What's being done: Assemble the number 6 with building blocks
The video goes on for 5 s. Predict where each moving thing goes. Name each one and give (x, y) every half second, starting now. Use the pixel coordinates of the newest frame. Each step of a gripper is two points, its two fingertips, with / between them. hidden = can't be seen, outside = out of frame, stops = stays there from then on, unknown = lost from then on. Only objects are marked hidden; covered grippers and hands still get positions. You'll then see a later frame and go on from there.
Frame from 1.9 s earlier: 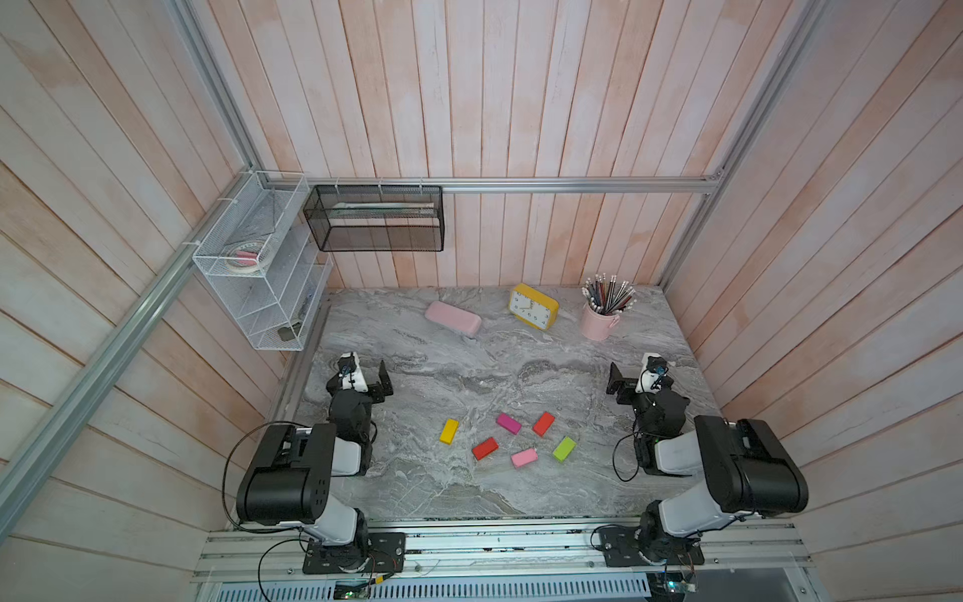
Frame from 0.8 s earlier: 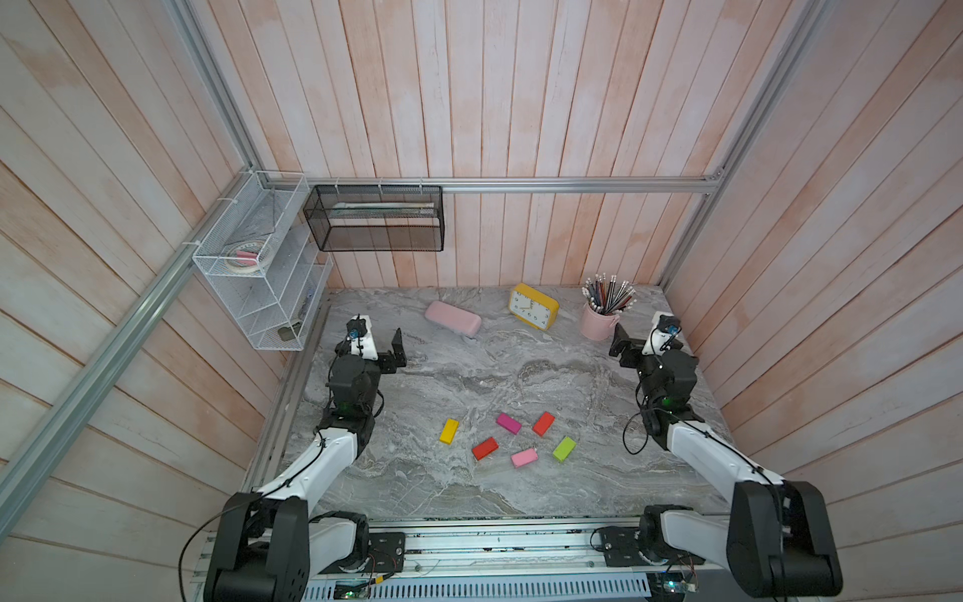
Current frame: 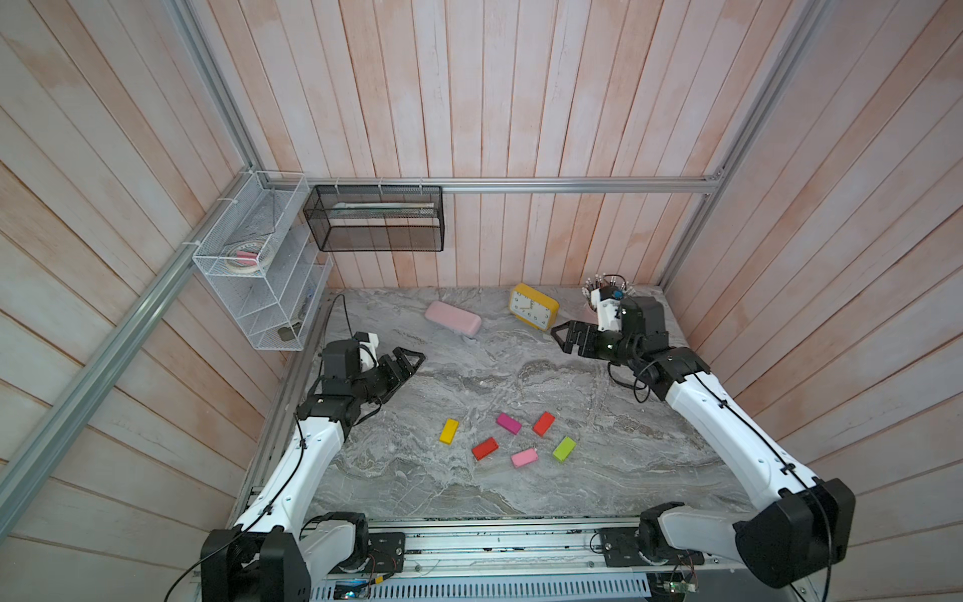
red block: (543, 423) (543, 423) (543, 423) (543, 423) hidden hidden (545, 419) (542, 412) (539, 406) (530, 389) (529, 378)
robot's left gripper: (404, 377)/(423, 357) (395, 371)/(428, 356) (397, 381)/(430, 368) (395, 392)/(428, 378) (393, 399)/(426, 382) stops
robot's right gripper: (554, 331)/(583, 336) (541, 384)/(574, 372) (531, 415)/(559, 402) (534, 432)/(563, 421) (533, 433)/(562, 421) (533, 427)/(561, 414) (532, 423)/(556, 412) (534, 423)/(555, 415) (529, 412)/(549, 406) (515, 386)/(535, 382) (519, 371)/(538, 370)

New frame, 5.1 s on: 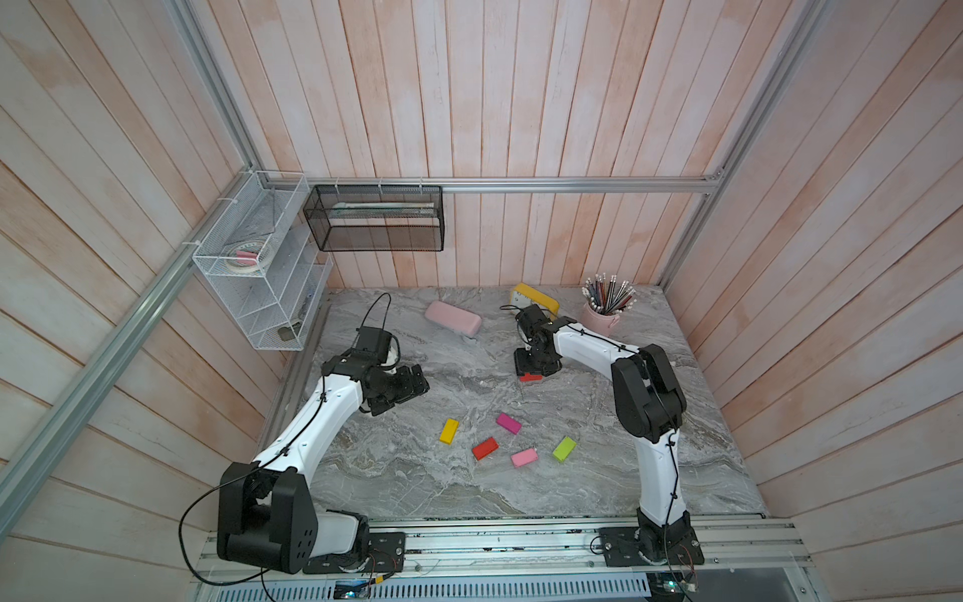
magenta block: (509, 423) (509, 423) (509, 423) (509, 423) (509, 423) (509, 423) (509, 423) hidden hidden (515, 391) (519, 391)
robot's right gripper: (518, 372)/(537, 371) (510, 372)/(539, 370) (512, 388)/(535, 380) (506, 426)/(527, 416) (506, 429)/(526, 419) (505, 428)/(520, 420) (507, 429)/(520, 422) (509, 423)/(517, 420) (500, 395)/(509, 393) (510, 395)/(519, 394) (514, 393)/(523, 392)

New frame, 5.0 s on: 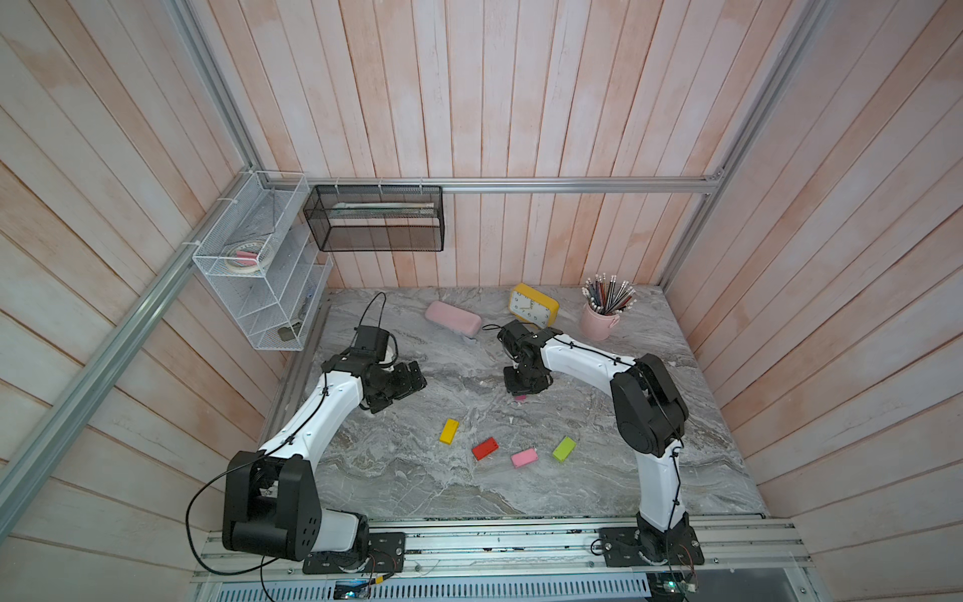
robot's right gripper: (514, 393)/(523, 392) (511, 392)/(520, 391) (507, 391)/(516, 391) (508, 391)/(517, 391) (504, 391)/(522, 391) (507, 379)/(527, 379) (515, 363)/(535, 365) (493, 399)/(518, 395) (479, 418)/(502, 425) (474, 433)/(495, 445) (474, 441)/(492, 452)

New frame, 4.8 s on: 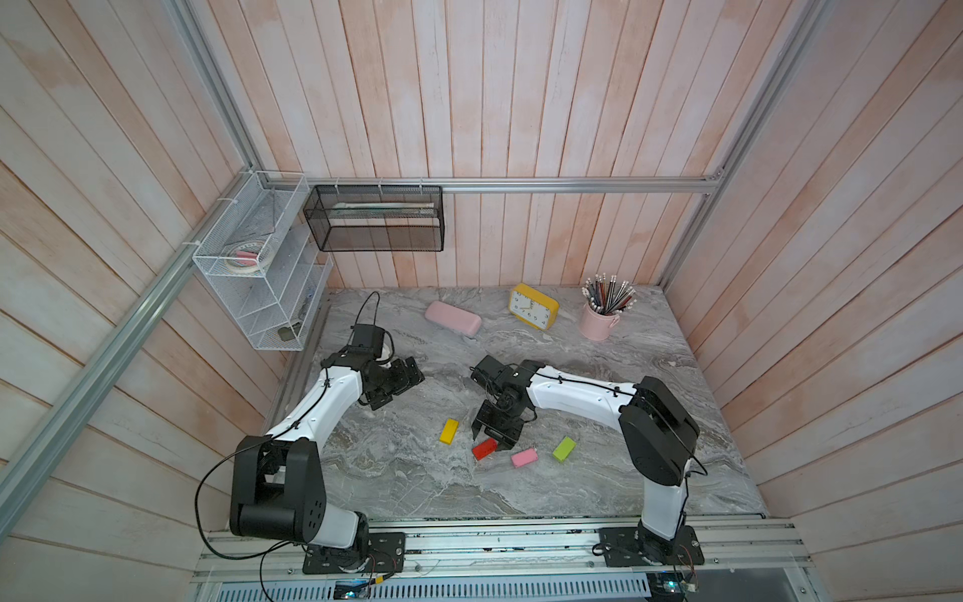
red block: (484, 448) (484, 448) (484, 447) (486, 446) (493, 445) (504, 441) (510, 432) (515, 424) (521, 420) stops
robot's right gripper: (475, 438)/(495, 449) (472, 446)/(489, 455) (472, 448)/(488, 456) (478, 450)/(489, 454) (488, 452)/(502, 456) (498, 450)/(510, 451) (512, 437)/(523, 436) (512, 424)/(523, 424) stops

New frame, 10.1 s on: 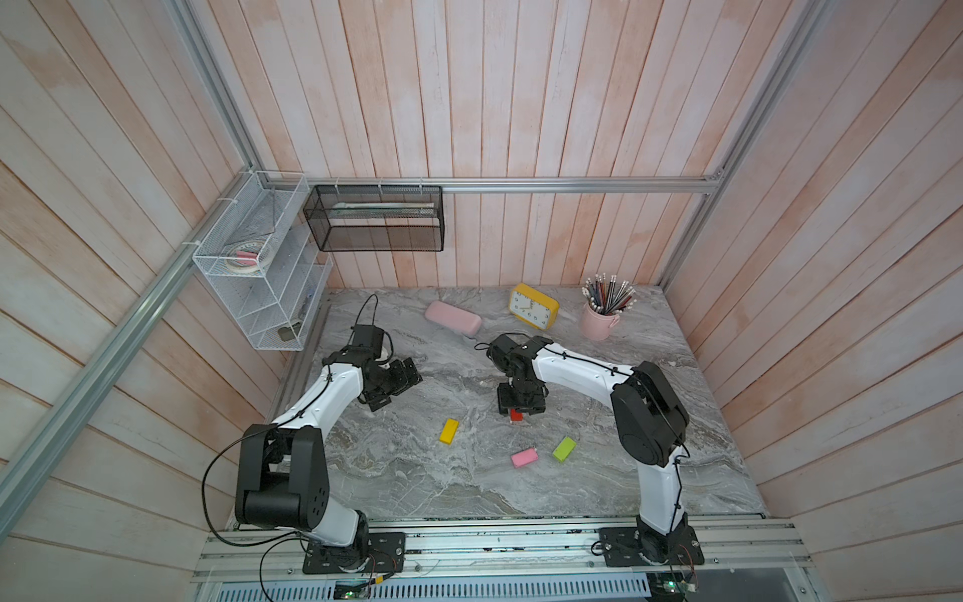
robot's right gripper: (505, 414)/(528, 413) (505, 416)/(528, 414) (509, 414)/(531, 413) (510, 412)/(532, 411) (511, 411)/(532, 410) (512, 410)/(533, 409) (504, 398)/(528, 397) (516, 431)/(546, 429) (508, 451)/(539, 446) (509, 458)/(541, 453) (512, 463)/(541, 458)

